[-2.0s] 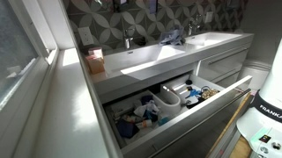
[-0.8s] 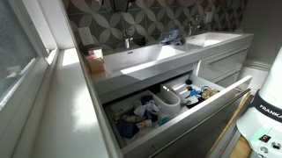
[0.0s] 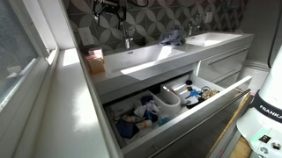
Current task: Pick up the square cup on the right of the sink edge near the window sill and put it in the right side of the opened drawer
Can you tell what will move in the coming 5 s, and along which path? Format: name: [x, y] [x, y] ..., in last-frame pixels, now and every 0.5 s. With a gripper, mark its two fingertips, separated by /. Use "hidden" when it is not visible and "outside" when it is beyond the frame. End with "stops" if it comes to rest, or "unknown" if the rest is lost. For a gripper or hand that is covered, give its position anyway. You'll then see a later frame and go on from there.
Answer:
peach square cup: [97, 57] [97, 57] [97, 57] [97, 57] [97, 57] [97, 57] [97, 54] [110, 44] [123, 43] [136, 45] [145, 48]
gripper: [118, 29]/[100, 26] [118, 30]/[100, 26] [116, 35]/[100, 32] [112, 43]/[97, 41] [108, 49]/[96, 47] [104, 50]/[101, 50] [104, 50]/[103, 49] [117, 37]/[117, 37] [133, 38]/[132, 38] [148, 42]/[148, 42] [151, 42]/[150, 42]

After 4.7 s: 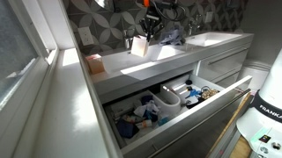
peach square cup: [140, 46] [148, 49] [167, 54] [183, 60] [186, 68] [190, 76] [193, 82] [191, 83] [188, 84] [185, 86] [183, 88]
gripper: [149, 42]/[148, 42] [157, 44]/[156, 44] [175, 49]/[174, 49] [192, 54]/[191, 54] [198, 57]/[198, 57] [198, 70]/[198, 70] [198, 79]/[198, 79] [196, 79]/[195, 79] [193, 81]/[193, 81] [189, 84]/[189, 84] [190, 85]/[186, 83]

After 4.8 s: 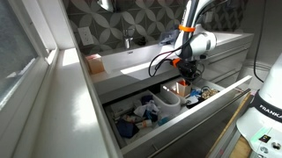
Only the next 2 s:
gripper: [189, 85]/[187, 84] [195, 85]/[186, 82] [204, 77]/[189, 76] [211, 66]/[195, 69] [222, 54]/[209, 59]

